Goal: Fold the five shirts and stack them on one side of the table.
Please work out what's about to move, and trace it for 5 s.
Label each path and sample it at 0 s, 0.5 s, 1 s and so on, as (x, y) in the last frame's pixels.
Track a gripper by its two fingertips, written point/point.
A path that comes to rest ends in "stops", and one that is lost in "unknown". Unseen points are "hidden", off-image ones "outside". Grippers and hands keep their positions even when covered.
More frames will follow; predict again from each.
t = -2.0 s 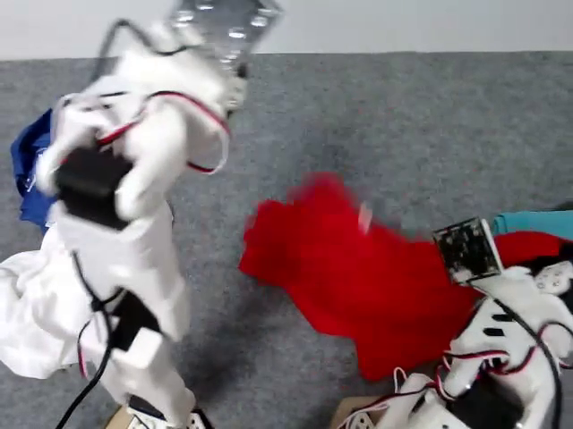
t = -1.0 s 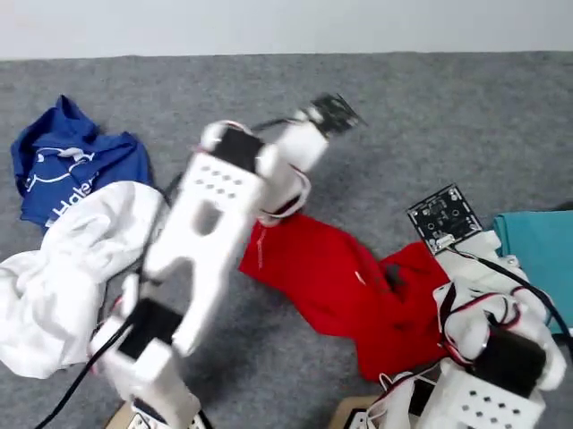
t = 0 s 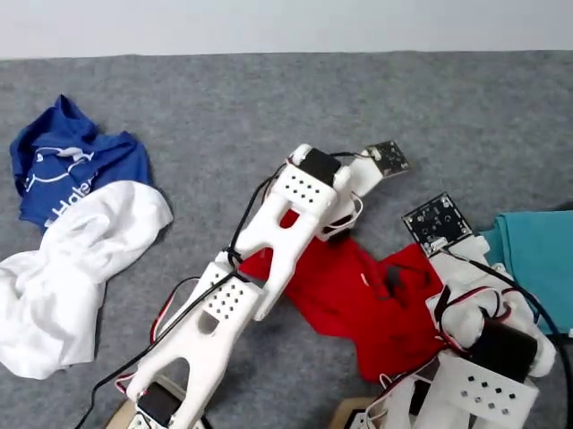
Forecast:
red shirt: (363, 289) (363, 289) (363, 289) (363, 289) (362, 285) (351, 265) (316, 243) (264, 264) (299, 314) (296, 315) (296, 290)
left gripper: (317, 225)/(337, 241) (316, 230)/(333, 246) (316, 236)/(330, 250) (321, 240)/(332, 250) (325, 219)/(330, 224) (290, 145)/(296, 148) (161, 90)/(168, 88) (35, 139)/(45, 140) (18, 217)/(29, 217) (64, 218)/(73, 218) (105, 184)/(113, 184)
right gripper: (435, 279)/(441, 275) (435, 279)/(441, 275) (435, 279)/(441, 275) (435, 279)/(441, 275) (436, 277)/(442, 273) (445, 260)/(452, 257) (479, 230)/(487, 227) (511, 241)/(521, 238) (541, 281)/(554, 275) (528, 257)/(539, 252) (483, 211)/(492, 206)

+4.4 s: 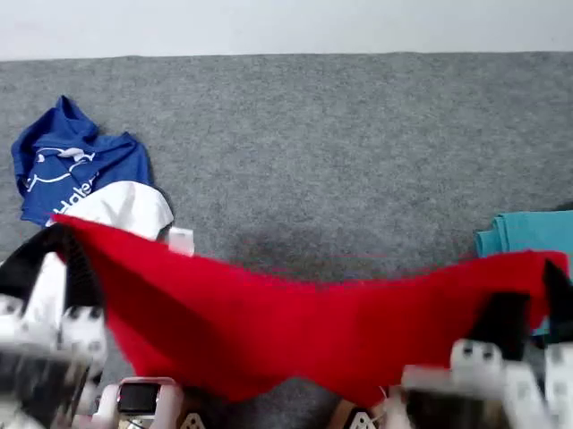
red shirt: (295, 320) (296, 295) (297, 270) (297, 246) (296, 209) (296, 189) (300, 201) (303, 219) (307, 228) (310, 238) (311, 242)
left gripper: (56, 225)/(64, 225) (97, 191)/(105, 191) (138, 156)/(145, 157) (179, 122)/(185, 122) (181, 90)/(188, 91) (183, 76)/(190, 77) (183, 111)/(189, 112) (173, 161)/(178, 163) (174, 196)/(179, 199) (174, 231)/(180, 234) (169, 240)/(175, 244)
right gripper: (537, 266)/(548, 261) (492, 220)/(502, 215) (447, 173)/(455, 170) (402, 127)/(409, 124) (392, 84)/(399, 82) (382, 63)/(389, 60) (373, 96)/(380, 93) (379, 141)/(386, 138) (397, 187)/(402, 184) (414, 234)/(419, 230) (414, 260)/(420, 257)

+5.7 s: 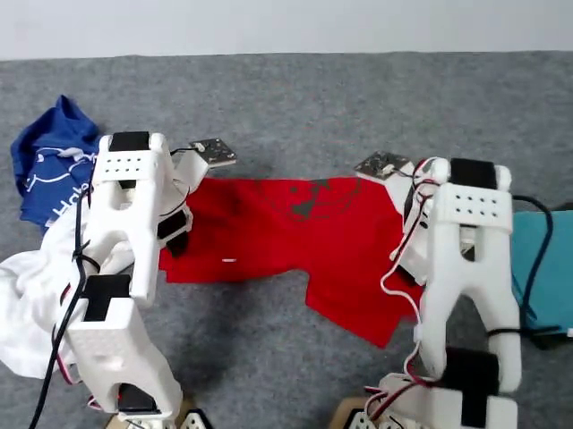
left gripper: (162, 245)/(176, 253) (151, 218)/(166, 227) (143, 197)/(160, 206) (149, 201)/(168, 207) (159, 211)/(175, 218) (163, 208)/(175, 212) (172, 214)/(183, 218) (171, 240)/(184, 245) (170, 265)/(185, 273) (215, 269)/(229, 278) (271, 267)/(284, 279)
right gripper: (412, 282)/(426, 277) (396, 274)/(413, 266) (385, 264)/(404, 253) (391, 246)/(410, 235) (397, 226)/(413, 217) (403, 198)/(417, 192) (371, 200)/(387, 192) (380, 205)/(396, 198) (389, 211)/(405, 203) (439, 248)/(455, 240) (499, 293)/(515, 284)

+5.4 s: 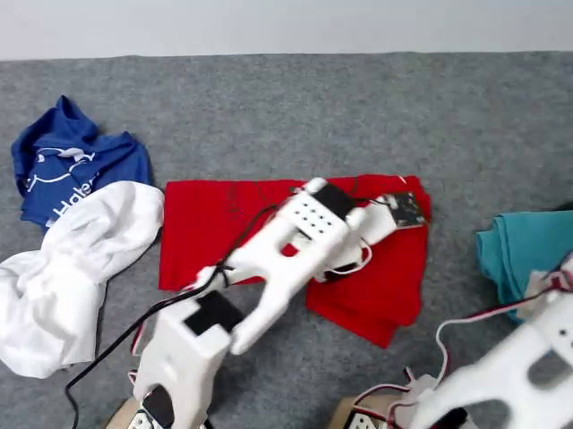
red shirt: (309, 243) (309, 243) (309, 243) (307, 241) (302, 234) (295, 227) (294, 225) (297, 227) (300, 228) (302, 231) (304, 234)
left gripper: (315, 266)/(328, 279) (337, 291)/(345, 311) (333, 302)/(338, 330) (333, 297)/(337, 306) (332, 271)/(336, 276) (323, 244)/(328, 249) (324, 234)/(330, 238) (336, 234)/(342, 238) (349, 233)/(354, 238) (347, 243)/(352, 248) (343, 249)/(349, 256)
right gripper: (548, 329)/(562, 320) (539, 344)/(553, 337) (539, 344)/(553, 337) (539, 344)/(553, 337) (539, 344)/(553, 337) (539, 344)/(553, 337) (539, 344)/(553, 337) (539, 344)/(553, 337) (539, 344)/(553, 337) (538, 344)/(552, 337) (534, 343)/(548, 336)

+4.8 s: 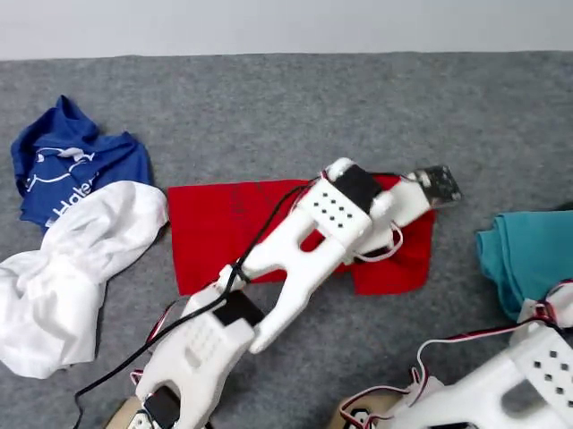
left gripper: (344, 250)/(348, 256) (342, 247)/(349, 256) (340, 244)/(350, 257) (338, 241)/(351, 257) (344, 246)/(357, 262) (347, 244)/(353, 249) (321, 210)/(326, 214) (305, 199)/(311, 203) (290, 188)/(296, 192) (286, 197)/(307, 211) (248, 210)/(269, 221)
right gripper: (537, 344)/(552, 337) (528, 341)/(543, 334) (519, 338)/(535, 330) (510, 334)/(526, 327) (510, 334)/(526, 327) (510, 334)/(526, 327) (509, 334)/(526, 327) (509, 334)/(526, 327) (509, 334)/(526, 327) (509, 334)/(526, 327) (478, 321)/(496, 315)

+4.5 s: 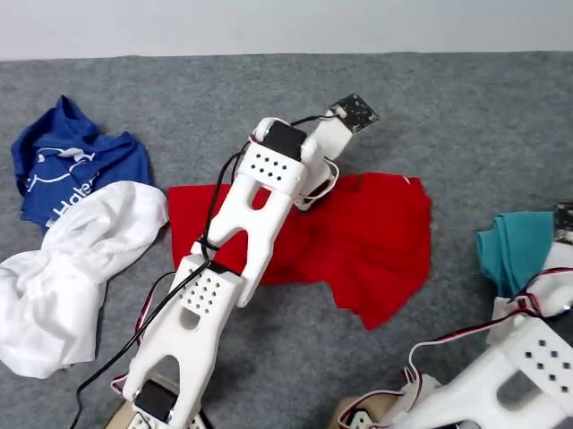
red shirt: (310, 239) (310, 239) (310, 239) (310, 239) (310, 239) (311, 240) (318, 243) (322, 246) stops
left gripper: (286, 197)/(307, 211) (248, 210)/(269, 221) (209, 232)/(230, 242) (176, 281)/(197, 294) (190, 285)/(202, 292) (200, 283)/(205, 287) (200, 282)/(206, 286) (196, 268)/(210, 276) (196, 259)/(215, 270) (191, 243)/(212, 253) (190, 239)/(211, 249)
right gripper: (509, 334)/(526, 327) (478, 321)/(496, 315) (444, 310)/(464, 304) (406, 304)/(426, 295) (382, 302)/(403, 291) (376, 300)/(391, 291) (408, 306)/(415, 302) (419, 297)/(430, 292) (419, 279)/(435, 272) (411, 273)/(427, 265) (428, 260)/(444, 255)

